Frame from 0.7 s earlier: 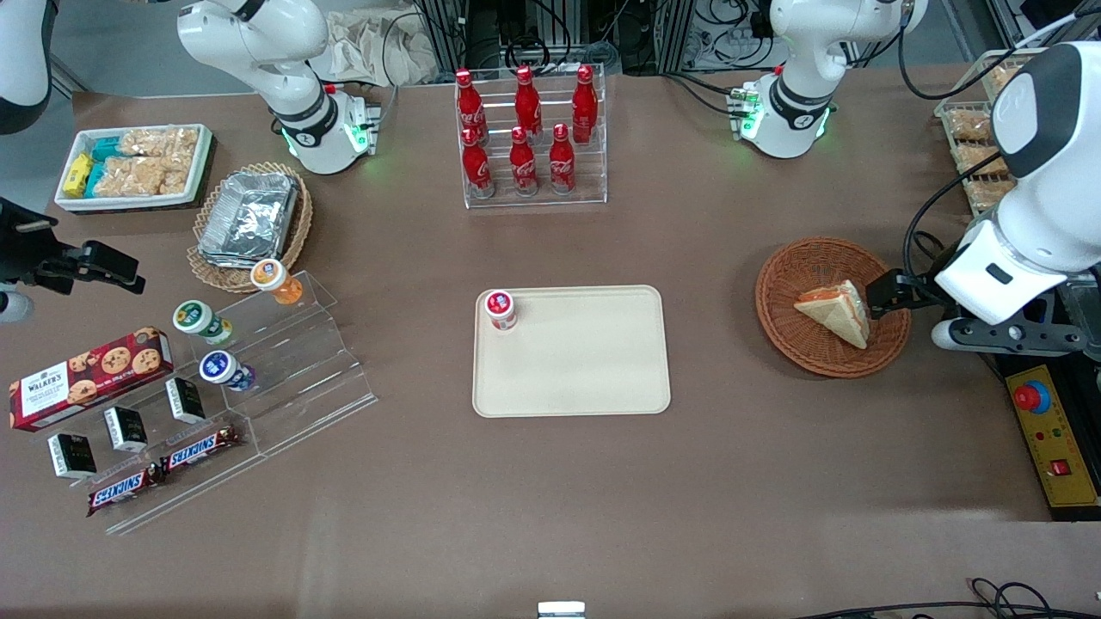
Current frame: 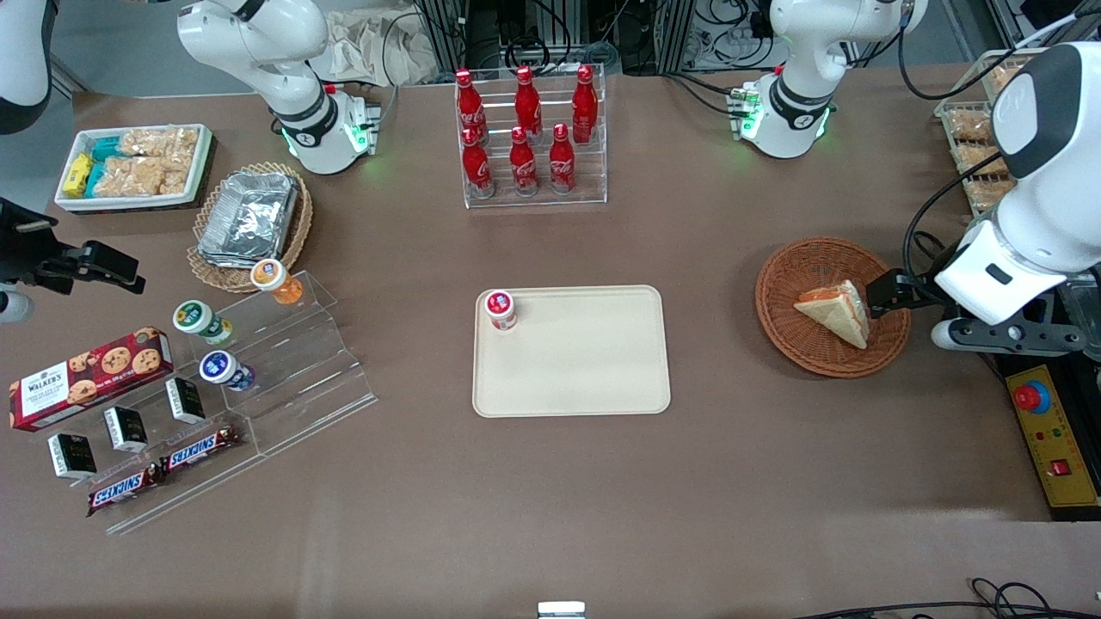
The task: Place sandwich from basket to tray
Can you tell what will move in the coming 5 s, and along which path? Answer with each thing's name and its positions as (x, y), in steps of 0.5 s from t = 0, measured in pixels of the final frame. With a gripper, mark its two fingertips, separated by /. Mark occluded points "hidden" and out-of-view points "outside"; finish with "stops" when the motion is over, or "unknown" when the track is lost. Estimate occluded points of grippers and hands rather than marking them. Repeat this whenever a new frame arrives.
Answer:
gripper: (874, 314)/(942, 317) (873, 309)/(941, 312) (876, 274)/(945, 277) (872, 255)/(933, 243) (868, 274)/(909, 244) (848, 292)/(874, 256) (830, 313)/(852, 276) (823, 319)/(843, 285) (834, 312)/(843, 297) (864, 296)/(874, 280) (864, 296)/(878, 280)

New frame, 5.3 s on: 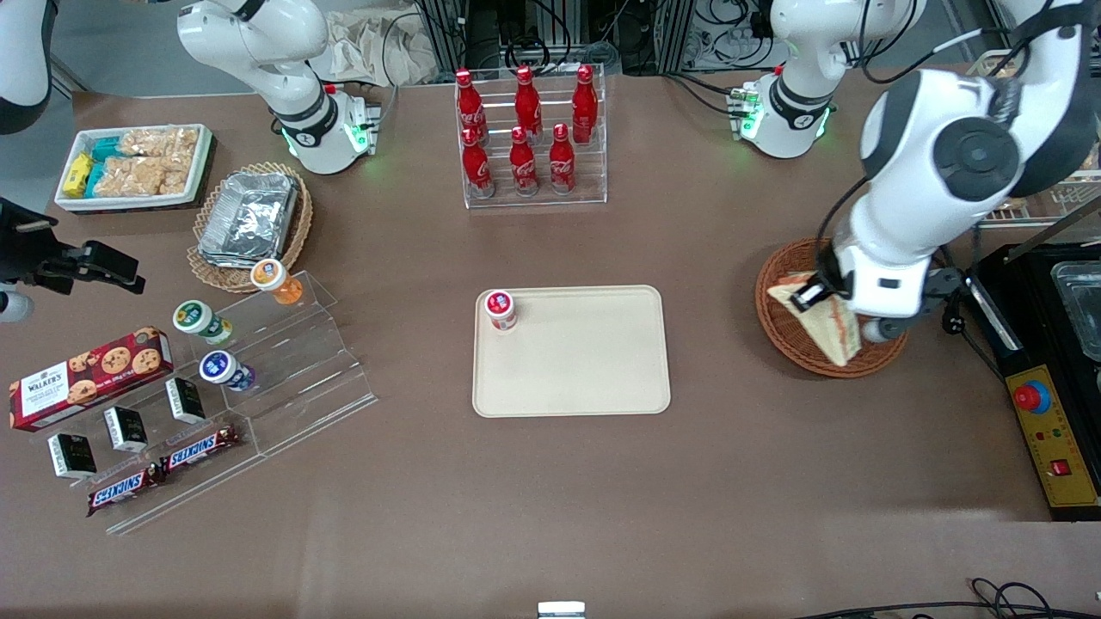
triangular sandwich: (821, 318) (715, 331) (667, 344) (653, 349) stops
gripper: (800, 306)/(817, 293) (691, 310)/(710, 302) (648, 320)/(667, 316) (643, 327)/(660, 325) (639, 332)/(657, 330) (625, 334)/(669, 329) (641, 333)/(691, 323) (701, 311)/(760, 303) (804, 306)/(868, 302) (923, 288)/(993, 289) (988, 277)/(1059, 280)

